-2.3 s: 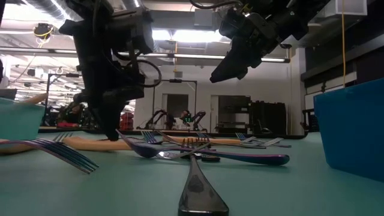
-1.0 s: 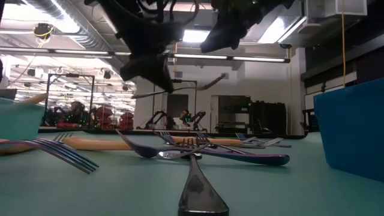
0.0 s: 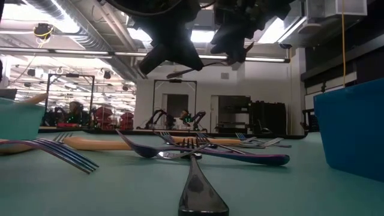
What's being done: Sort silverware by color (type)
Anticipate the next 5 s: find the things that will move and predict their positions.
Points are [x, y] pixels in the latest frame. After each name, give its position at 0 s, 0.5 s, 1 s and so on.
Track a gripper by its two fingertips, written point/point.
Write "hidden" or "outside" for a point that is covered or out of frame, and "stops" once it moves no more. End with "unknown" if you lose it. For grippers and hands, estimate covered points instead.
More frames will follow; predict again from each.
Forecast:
dark metal fork: [211, 64] [210, 64] [208, 65] [210, 66] [209, 67] [225, 77] [258, 68] [297, 55] hidden hidden hidden
robot's right gripper: [212, 44]/[213, 52] [213, 60]/[213, 68] [209, 63]/[210, 69] [210, 68]/[210, 68] [209, 70]/[209, 70] [223, 83]/[223, 83] [256, 72]/[256, 72] [297, 58]/[297, 58] [356, 64]/[356, 64] outside outside

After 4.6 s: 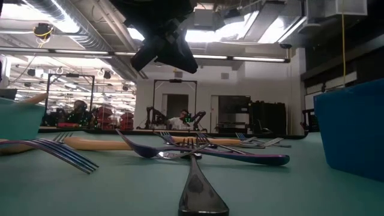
robot's left gripper: [196, 69]/[195, 71] [196, 69]/[195, 72] [196, 69]/[195, 72] [196, 69]/[195, 72] [196, 69]/[195, 72] [196, 69]/[195, 72] [196, 69]/[195, 72] [196, 69]/[195, 72] [194, 71]/[194, 72] [158, 93]/[157, 91] [63, 69]/[56, 61]
robot's right gripper: outside outside outside outside outside outside outside outside outside outside [338, 49]/[339, 48]

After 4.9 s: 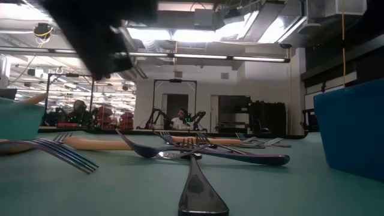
large iridescent fork: [36, 148] [36, 148] [36, 148] [36, 148] [37, 146] [38, 145] [33, 120] [96, 101] [136, 95] [175, 88] [199, 80]
wooden-handled fork: [27, 145] [27, 145] [27, 145] [27, 145] [27, 145] [27, 145] [29, 144] [34, 143] [44, 144] [55, 144] [59, 144]
robot's left gripper: [93, 78]/[88, 72] [8, 64]/outside outside outside outside outside [13, 133]/[10, 133] [99, 111]/[98, 110] [154, 103]/[153, 103] [184, 90]/[184, 90] [202, 82]/[201, 83]
robot's right gripper: [345, 46]/[346, 46] [320, 56]/[321, 55] [317, 59]/[317, 58] [317, 59]/[318, 58] [317, 59]/[317, 58] [317, 59]/[317, 58] [316, 58]/[316, 58] [286, 67]/[285, 67] [242, 54]/[242, 58] [223, 46]/[224, 51] [217, 43]/[219, 50]

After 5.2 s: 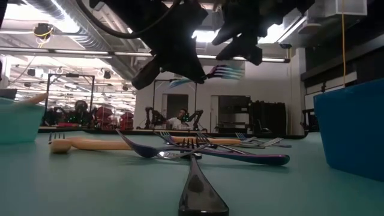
large iridescent fork: [205, 77] [213, 70] [213, 71] [216, 70] [224, 68] [235, 62] [247, 55] [279, 42] [324, 23] [345, 33] [349, 54]
robot's left gripper: [205, 79]/[204, 80] [211, 73]/[210, 74] [212, 73]/[211, 74] [212, 74]/[212, 75] [213, 73]/[211, 76] [212, 68]/[209, 71] [209, 65]/[207, 69] [200, 80]/[198, 84] [201, 81]/[199, 85] stops
robot's right gripper: [215, 47]/[218, 59] [212, 67]/[217, 79] [205, 67]/[210, 80] [208, 70]/[211, 78] [211, 77]/[211, 77] [212, 78]/[212, 78] [231, 68]/[231, 68] [268, 46]/[268, 46] [364, 11]/[364, 11] outside outside

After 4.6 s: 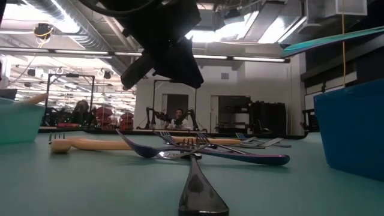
large iridescent fork: [348, 37] [349, 58] [351, 79] [339, 89] stops
robot's left gripper: [201, 83]/[199, 86] [201, 83]/[199, 86] [201, 83]/[199, 87] [201, 83]/[199, 87] [201, 83]/[199, 87] [201, 83]/[199, 87] [201, 84]/[199, 87] [201, 85]/[200, 88] [205, 95]/[204, 96] [205, 98]/[204, 98] [206, 98]/[204, 99]
robot's right gripper: outside outside outside outside outside outside outside [371, 66]/[372, 74] [361, 54]/[362, 60] [362, 65]/[362, 69] [336, 75]/[337, 77]

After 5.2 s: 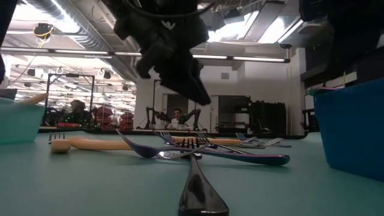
slim iridescent fork: [196, 145] [196, 145] [196, 145] [196, 145] [194, 145] [192, 145] [190, 145] [192, 137] [210, 121] [230, 97] [240, 71]
silver fork: [228, 148] [228, 148] [228, 148] [228, 148] [232, 148] [238, 148] [245, 148] stops
robot's left gripper: [208, 105]/[205, 106] [202, 131]/[198, 134] [199, 135]/[195, 136] [194, 147]/[188, 149] [190, 150]/[184, 151] [187, 151]/[185, 151] [188, 150]/[187, 151] [194, 137]/[193, 137] [210, 122]/[210, 122] [235, 97]/[235, 96] [255, 61]/[255, 60]
robot's right gripper: [330, 78]/[331, 80] [322, 80]/[323, 82] [322, 79]/[323, 81] [322, 79]/[323, 81] [322, 79]/[323, 81] [322, 79]/[323, 81] [322, 79]/[323, 81] [321, 79]/[322, 81] [319, 67]/[319, 69] [319, 49]/[319, 50] [324, 60]/[324, 61]

